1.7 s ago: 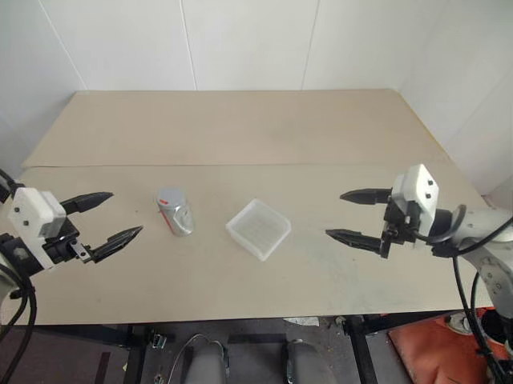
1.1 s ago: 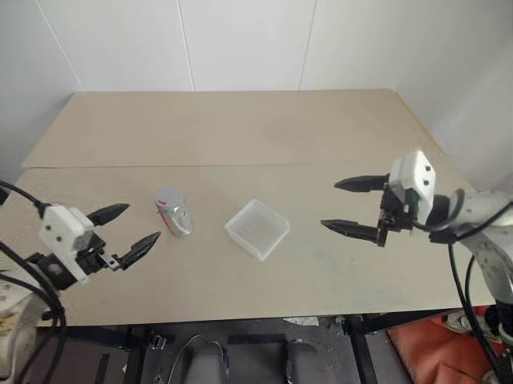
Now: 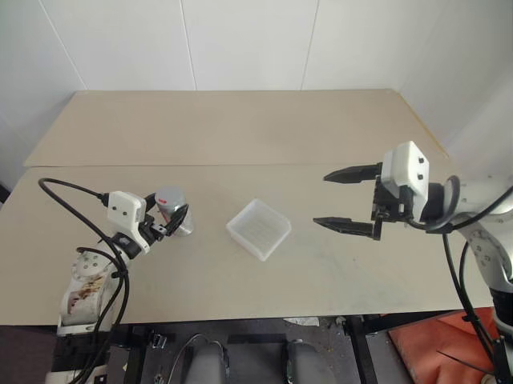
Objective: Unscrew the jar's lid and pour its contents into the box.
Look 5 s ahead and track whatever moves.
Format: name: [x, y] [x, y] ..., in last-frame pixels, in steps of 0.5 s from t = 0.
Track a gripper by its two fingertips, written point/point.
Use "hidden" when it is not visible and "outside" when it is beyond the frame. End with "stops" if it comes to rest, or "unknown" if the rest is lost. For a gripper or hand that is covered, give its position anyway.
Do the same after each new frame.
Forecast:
silver jar: [176, 214] [196, 199] [216, 183] [232, 188] [238, 195] [240, 205] [236, 204] [233, 203] stops
grey lid with red mark: [169, 197] [189, 178] [208, 160] [227, 163] [233, 171] [237, 180] [232, 178] [229, 178] stops
left gripper: [163, 191]/[188, 204] [187, 176]/[210, 193] [212, 162]/[232, 182] [230, 165]/[246, 188] [237, 171]/[250, 196] [241, 179]/[251, 209] [236, 178]/[244, 209] [233, 177]/[241, 207] stops
right gripper: [323, 178]/[313, 219] [279, 159]/[267, 201] [236, 140]/[220, 183] [225, 142]/[210, 176] [220, 150]/[210, 177] [221, 161]/[221, 193] [233, 162]/[240, 206] [227, 155]/[221, 195] [218, 151]/[202, 187] [225, 153]/[209, 191] [231, 155]/[216, 194]

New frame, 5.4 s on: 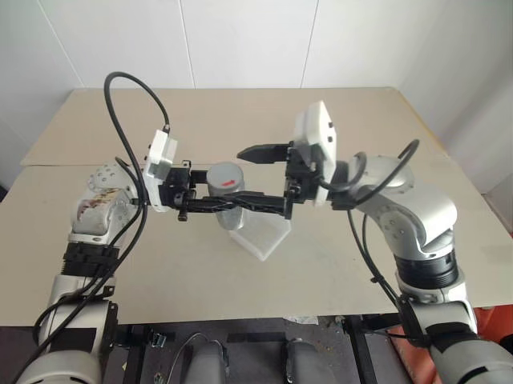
right gripper: [236, 156]/[221, 197] [242, 150]/[226, 188] [256, 146]/[239, 180] [270, 146]/[251, 176] [246, 146]/[228, 179] [223, 147]/[205, 181] [207, 147]/[190, 183] [226, 144]/[208, 178] [245, 141]/[226, 173] [259, 141]/[241, 173] [242, 149]/[227, 188]

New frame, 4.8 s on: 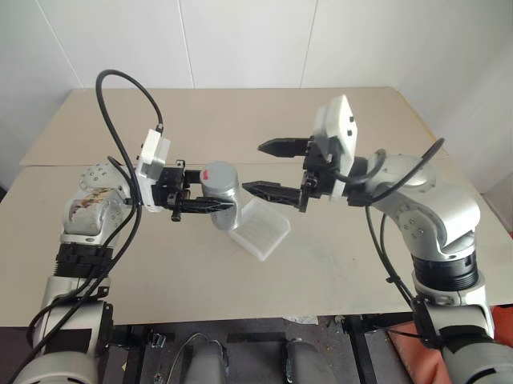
silver jar: [223, 200] [223, 201] [223, 201] [222, 201] [221, 206] [213, 189] [222, 163] [244, 140] [230, 141] [216, 142] [205, 156]
grey lid with red mark: [219, 177] [219, 178] [219, 178] [218, 178] [243, 138] [334, 190] [335, 214] [335, 232] stops
left gripper: [224, 178]/[235, 205] [224, 178]/[235, 206] [224, 178]/[235, 206] [224, 178]/[234, 206] [224, 187]/[233, 213] [215, 170]/[228, 192] [226, 154]/[237, 160] [252, 147]/[263, 143] [232, 141]/[246, 141] [212, 136]/[230, 139] [195, 144]/[219, 149]
right gripper: [257, 148]/[242, 185] [220, 151]/[204, 192] [210, 154]/[193, 192] [208, 158]/[196, 187] [234, 121]/[220, 145] [334, 176]/[315, 187] [327, 186]/[309, 203] [315, 202]/[300, 225] [313, 195]/[298, 220] [312, 189]/[295, 215] [311, 186]/[294, 212]

